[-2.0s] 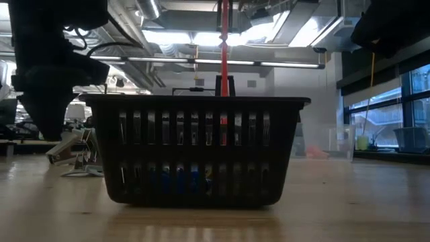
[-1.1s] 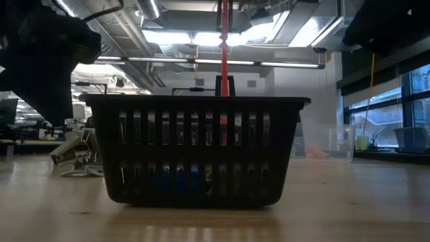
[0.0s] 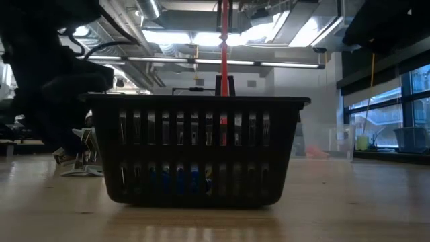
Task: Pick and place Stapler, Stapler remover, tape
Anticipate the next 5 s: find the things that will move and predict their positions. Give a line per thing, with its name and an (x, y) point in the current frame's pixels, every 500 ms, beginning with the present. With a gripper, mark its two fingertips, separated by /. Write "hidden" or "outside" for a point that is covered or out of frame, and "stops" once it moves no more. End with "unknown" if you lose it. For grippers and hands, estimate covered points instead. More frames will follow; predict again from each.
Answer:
beige stapler: (69, 150) (73, 136) (117, 17) hidden hidden hidden hidden (210, 8) (267, 27) (325, 46) (323, 58)
robot's left gripper: (70, 159)/(81, 159) (79, 144)/(80, 144) outside outside outside outside outside outside (147, 15)/outside (128, 59)/(124, 42) (136, 65)/(137, 54)
robot's right gripper: (347, 22)/(345, 29) (347, 22)/(345, 29) (342, 9)/(339, 17) outside outside outside outside outside outside (353, 29)/(353, 29) (320, 44)/(320, 44)

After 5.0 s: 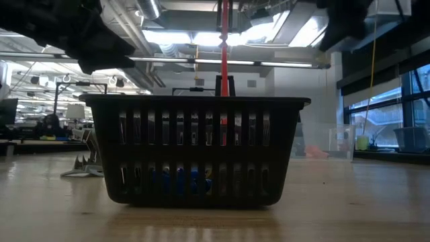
beige stapler: (323, 58) (313, 94) (307, 124) (304, 145) (303, 149) stops
robot's left gripper: (136, 65)/(137, 54) (135, 67)/(136, 57) (135, 67)/(136, 57) (135, 67)/(136, 57) (135, 67)/(136, 57) (135, 67)/(136, 57) (136, 66)/(138, 56) (153, 59)/(161, 53) (184, 95)/(189, 91) (199, 118)/(204, 116) (209, 126)/(212, 123)
robot's right gripper: (320, 44)/(320, 44) (314, 85)/(314, 85) (306, 115)/(306, 115) (305, 130)/(305, 130) (299, 113)/(302, 116) (317, 68)/(320, 72) (342, 25)/(343, 32) (341, 21)/(339, 32) outside outside outside

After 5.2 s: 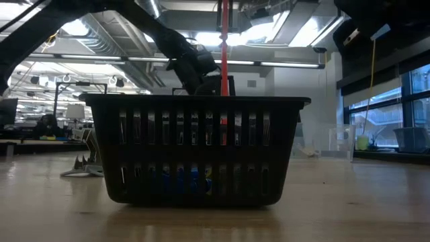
robot's left gripper: (215, 122)/(218, 119) (221, 126)/(223, 122) (224, 144)/(226, 142) (220, 147)/(222, 145) (222, 147)/(223, 145) (221, 149)/(224, 149) (221, 149)/(222, 150) (222, 149)/(222, 149) (230, 141)/(230, 141) (236, 129)/(236, 129) (233, 133)/(233, 132)

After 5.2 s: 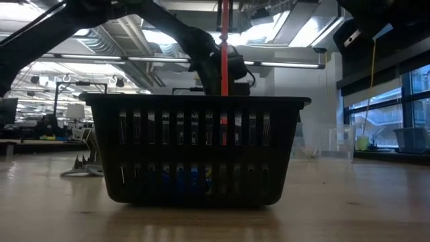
robot's left gripper: (234, 137)/(235, 136) (231, 151)/(233, 150) (235, 149)/(235, 149) (235, 138)/(235, 138) (237, 141)/(237, 140) (226, 143)/(233, 139) (249, 136)/(259, 129) (248, 138)/(261, 135) (248, 148)/(257, 148) (250, 141)/(253, 142) (235, 112)/(238, 112)

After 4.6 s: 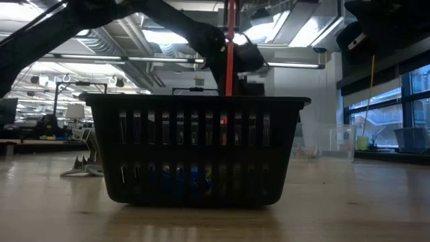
robot's left gripper: (249, 134)/(252, 134) (229, 108)/(232, 108) (189, 90)/(192, 91) (159, 112)/(161, 112) (143, 126)/(143, 124) (137, 128)/(137, 127) (148, 78)/(152, 72) (99, 62)/(99, 43) (94, 80)/(87, 55) (97, 92)/(92, 75) (98, 94)/(95, 78)
robot's right gripper: outside outside outside/(344, 3) outside/(337, 6) outside/(335, 2) outside/(335, 2) outside/(335, 2) outside/(334, 1) outside/(337, 10) outside outside

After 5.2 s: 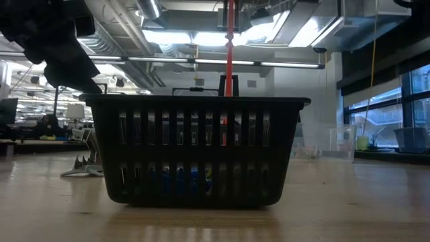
robot's right gripper: outside outside outside outside outside outside outside outside outside (412, 110)/(411, 110) (331, 100)/(331, 100)

